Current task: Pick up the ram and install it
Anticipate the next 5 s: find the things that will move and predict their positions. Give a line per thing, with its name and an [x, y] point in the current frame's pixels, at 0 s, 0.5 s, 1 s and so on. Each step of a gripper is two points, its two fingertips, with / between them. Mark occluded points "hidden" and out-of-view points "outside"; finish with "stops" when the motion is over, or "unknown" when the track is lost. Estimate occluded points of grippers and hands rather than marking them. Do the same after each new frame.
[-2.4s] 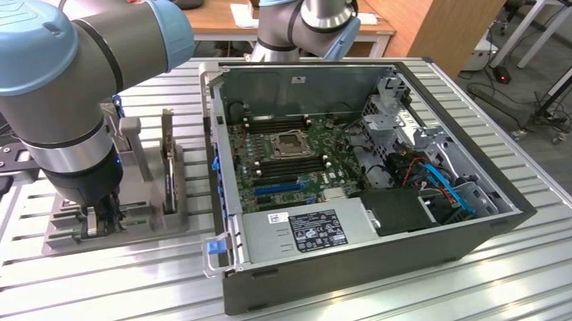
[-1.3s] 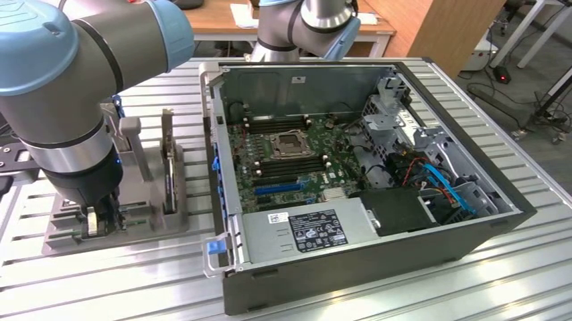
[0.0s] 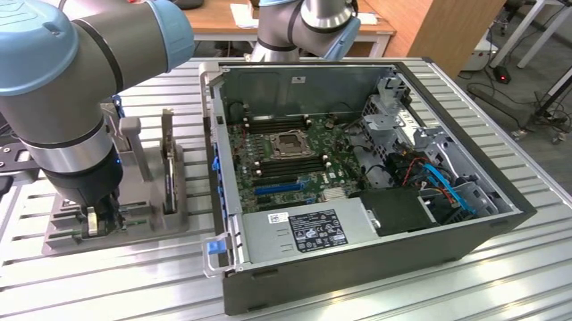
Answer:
green RAM stick: [98, 233] [98, 233] [98, 233] [98, 233] [97, 231] [96, 228] [93, 224] [91, 219] [88, 214] [86, 210] [82, 205]
gripper: [115, 226]/[114, 227] [115, 226]/[115, 227] [114, 226]/[114, 227] [114, 226]/[114, 227] [113, 225]/[113, 226] [112, 223]/[112, 224] [111, 220]/[111, 220] [108, 216]/[108, 216] [105, 210]/[105, 210] [102, 203]/[102, 203] [99, 198]/[99, 198]

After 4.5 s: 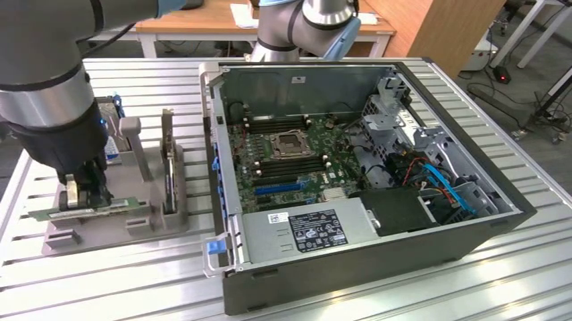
green RAM stick: [86, 210] [82, 205] [78, 199] [74, 192] [70, 185] [66, 179] [63, 172] [59, 165] [56, 157] [53, 150] [50, 143]
gripper: [102, 203]/[102, 203] [99, 198]/[99, 198] [97, 193]/[97, 193] [95, 189]/[95, 189] [92, 182]/[92, 182] [88, 175]/[88, 175] [84, 167]/[84, 167] [80, 160]/[80, 160] [76, 152]/[76, 152] [70, 141]/[70, 141] [67, 135]/[67, 135]

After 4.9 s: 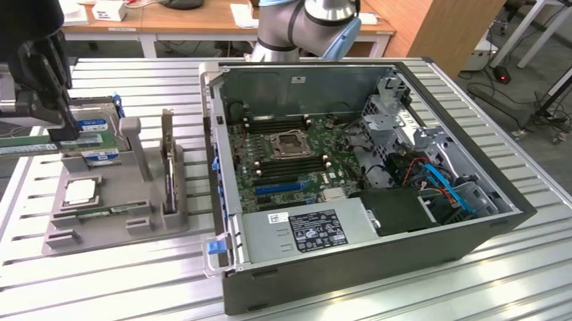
green RAM stick: [50, 144] [49, 142] [49, 141] [48, 139] [56, 139] [67, 138] [81, 137] [95, 135] [117, 134] [137, 133] [158, 131]
gripper: [68, 136]/[68, 136] [65, 131]/[65, 131] [65, 131]/[65, 131] [67, 131]/[67, 131] [76, 130]/[76, 130] [89, 129]/[89, 129] [106, 128]/[106, 128] [123, 127]/[123, 127] [141, 126]/[141, 126] [159, 125]/[159, 125] [179, 123]/[179, 124]

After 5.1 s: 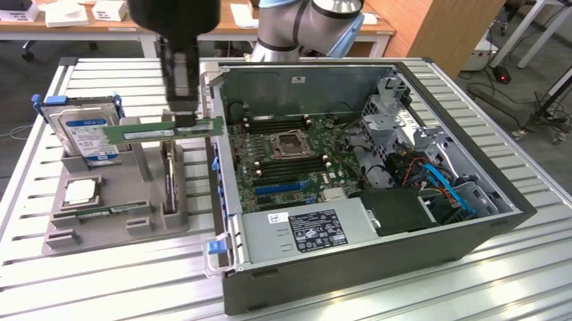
green RAM stick: [164, 130] [184, 129] [204, 128] [222, 127] [240, 126] [257, 125] [275, 124] [291, 123] [305, 122] [318, 121] [324, 120]
gripper: [183, 123]/[183, 123] [203, 122]/[203, 122] [222, 121]/[222, 121] [240, 119]/[240, 119] [258, 118]/[258, 118] [275, 117]/[275, 117] [292, 116]/[292, 116] [308, 115]/[308, 115] [323, 114]/[323, 114] [335, 113]/[335, 113] [343, 113]/[343, 113]

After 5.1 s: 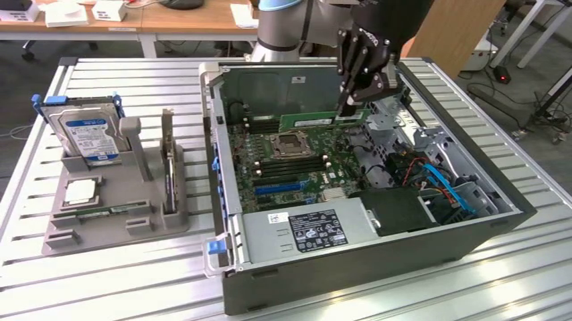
green RAM stick: [325, 120] [319, 111] [315, 105] [313, 102] [311, 99] [309, 96] [309, 96] [309, 96] [309, 98] stops
gripper: [343, 112]/[343, 113] [337, 103]/[337, 103] [333, 97]/[333, 98] [331, 94]/[331, 94] [329, 91]/[329, 91] [328, 89]/[328, 89] [327, 88]/[327, 88] [327, 89]/[327, 89] [326, 91]/[326, 91] stops

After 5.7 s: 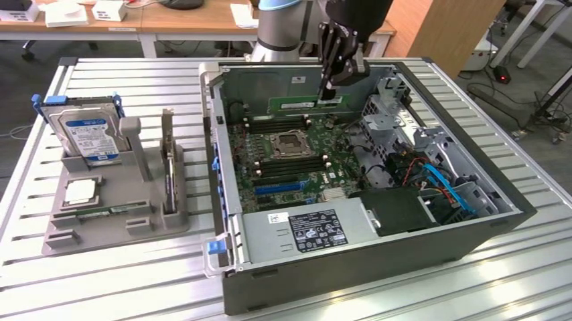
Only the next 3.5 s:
green RAM stick: [307, 104] [306, 107] [305, 110] [304, 112] [304, 114] stops
gripper: [324, 97]/[324, 97] [323, 99]/[323, 99] [322, 101]/[322, 101] [321, 105]/[321, 105] [320, 108]/[320, 108] [319, 111]/[319, 111] stops

